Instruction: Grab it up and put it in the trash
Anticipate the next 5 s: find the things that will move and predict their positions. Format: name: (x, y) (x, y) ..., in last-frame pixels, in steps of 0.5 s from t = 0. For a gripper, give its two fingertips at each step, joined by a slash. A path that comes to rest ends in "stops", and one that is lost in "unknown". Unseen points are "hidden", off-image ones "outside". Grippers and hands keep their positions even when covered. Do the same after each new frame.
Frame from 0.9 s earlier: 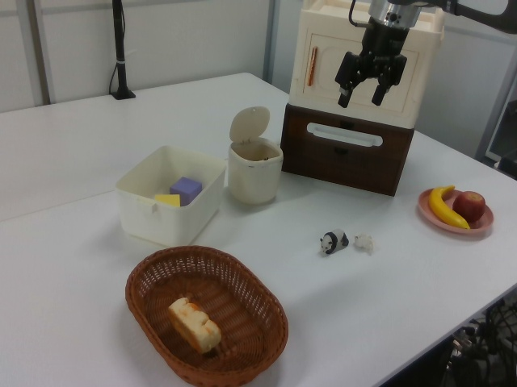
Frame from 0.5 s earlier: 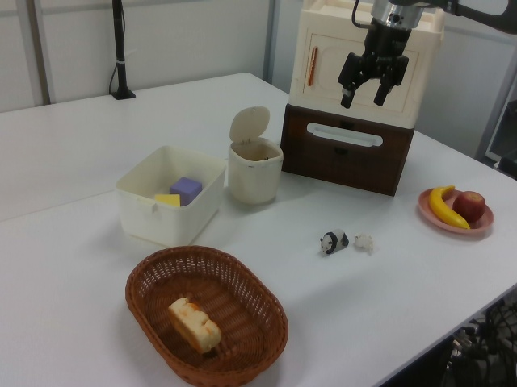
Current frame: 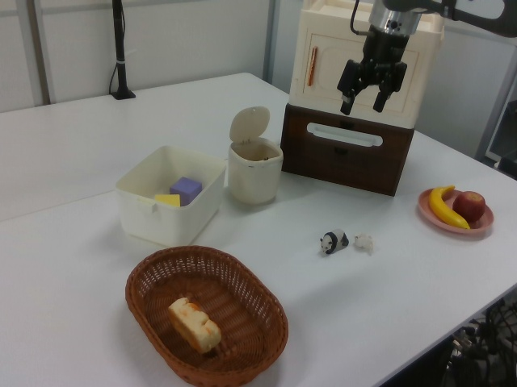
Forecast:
crumpled white paper ball: (364, 243) (364, 243) (364, 243) (364, 243) (364, 243) (364, 243) (364, 243) (363, 242) (353, 215) (325, 160) (290, 146)
gripper: (376, 110)/(346, 112) (375, 147)/(345, 151) (380, 163)/(381, 181) (365, 194)/(376, 213) (355, 212)/(365, 231) (357, 221)/(368, 240) (360, 229)/(372, 247) (363, 239)/(366, 244) (355, 213)/(356, 217) (331, 156)/(329, 160) (293, 147)/(289, 150)

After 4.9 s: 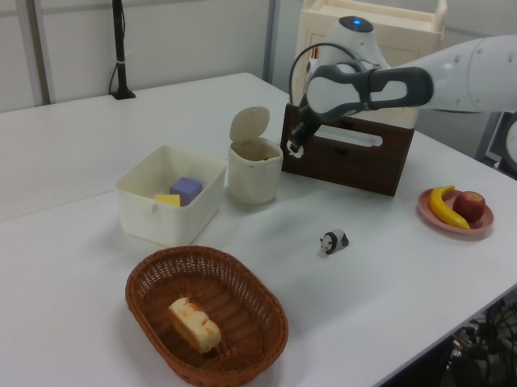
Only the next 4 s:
crumpled white paper ball: (295, 149) (271, 135) (262, 141) hidden hidden hidden hidden hidden hidden
gripper: (298, 147)/(295, 150) (273, 133)/(269, 135) (267, 138)/(259, 142) (276, 132)/(251, 143) (290, 134)/(265, 145) (338, 126)/(309, 133) (358, 120)/(325, 124) (366, 115)/(332, 120) (369, 118)/(336, 123)

